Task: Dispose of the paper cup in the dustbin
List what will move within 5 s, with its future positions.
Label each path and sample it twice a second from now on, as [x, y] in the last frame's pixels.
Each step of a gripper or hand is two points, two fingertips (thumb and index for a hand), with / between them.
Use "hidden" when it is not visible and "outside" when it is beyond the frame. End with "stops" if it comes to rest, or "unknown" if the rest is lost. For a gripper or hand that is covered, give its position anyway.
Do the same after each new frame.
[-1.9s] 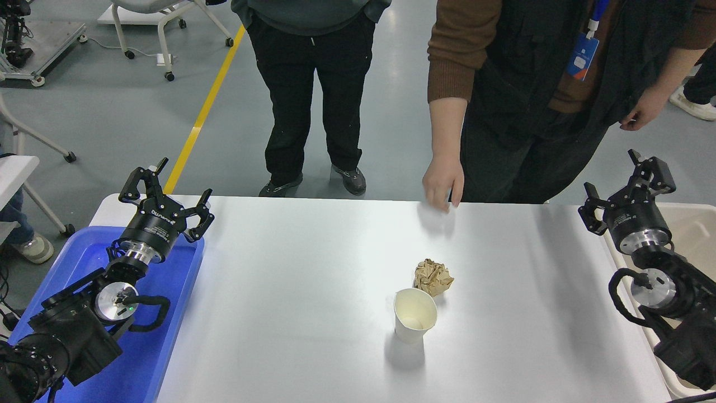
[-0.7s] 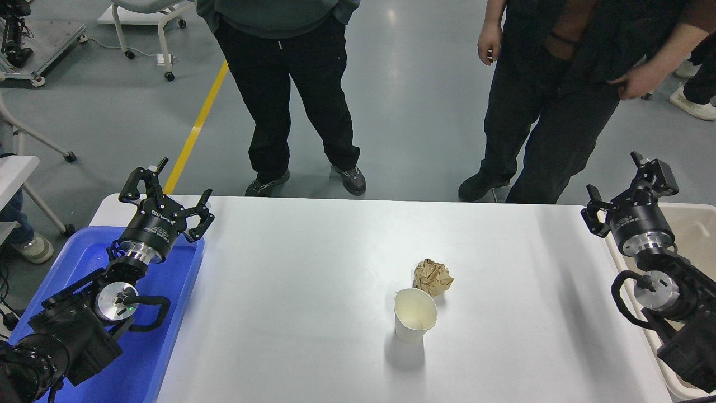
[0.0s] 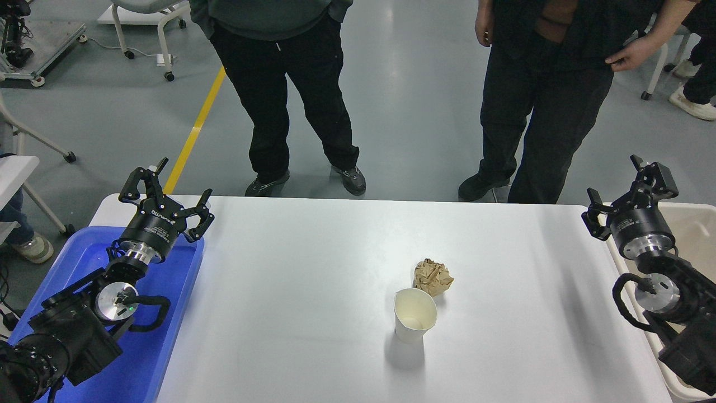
right gripper: [590, 189]/[632, 156] [617, 178]/[657, 140] [619, 157]/[630, 111] [544, 154]/[529, 123] [481, 205]/[476, 191] [446, 254]/[443, 247] [429, 288]/[425, 281] [416, 304]/[412, 297] [414, 312]/[411, 304] [431, 314]/[429, 306] [435, 306]/[433, 300]
left hand: [489, 41]/[486, 46] [494, 52]/[490, 59] outside outside outside outside [493, 12]/[482, 23] outside outside outside outside
right hand: [606, 60]/[613, 69] [611, 84]/[614, 90] [594, 86]/[599, 95] [598, 86]/[602, 95] [597, 86]/[601, 95] [594, 86]/[598, 95] [608, 77]/[612, 86] outside outside outside outside

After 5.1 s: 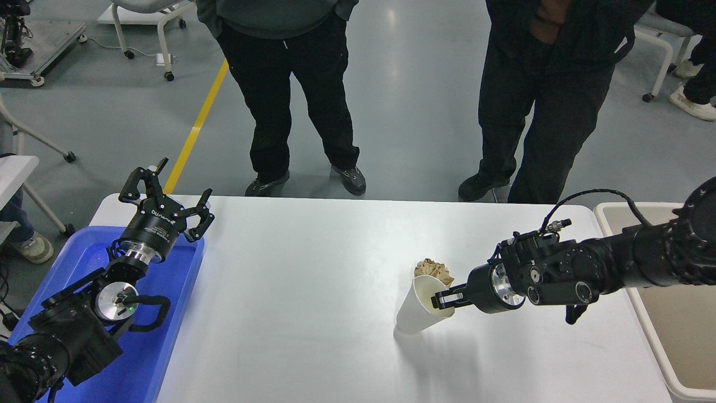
white paper cup: [424, 305] [423, 265] [448, 205] [494, 156] [602, 130] [696, 153] hidden hidden [709, 281] [697, 289] hidden
right gripper: [435, 305]/[433, 298] [436, 265]/[433, 259] [473, 209]/[469, 200] [523, 166]/[520, 157] [621, 144]/[619, 137] outside outside outside outside [694, 291]/[699, 284] [696, 282]/[704, 275]

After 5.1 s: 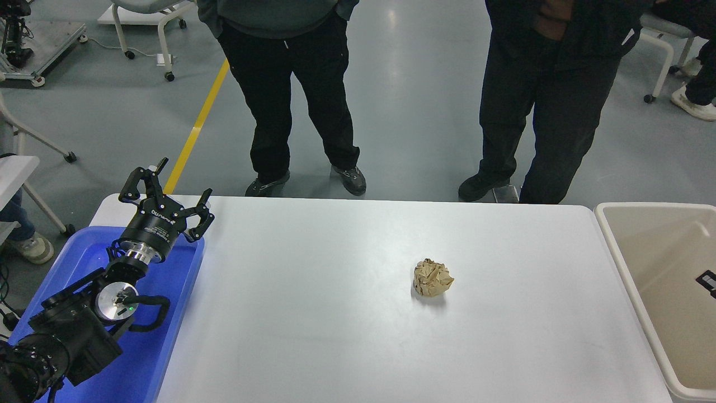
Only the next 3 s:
right gripper: [697, 280]/[705, 273] outside outside [677, 123]/[685, 101] [638, 92]/[690, 44] [593, 149]/[635, 110] [581, 175]/[620, 138]

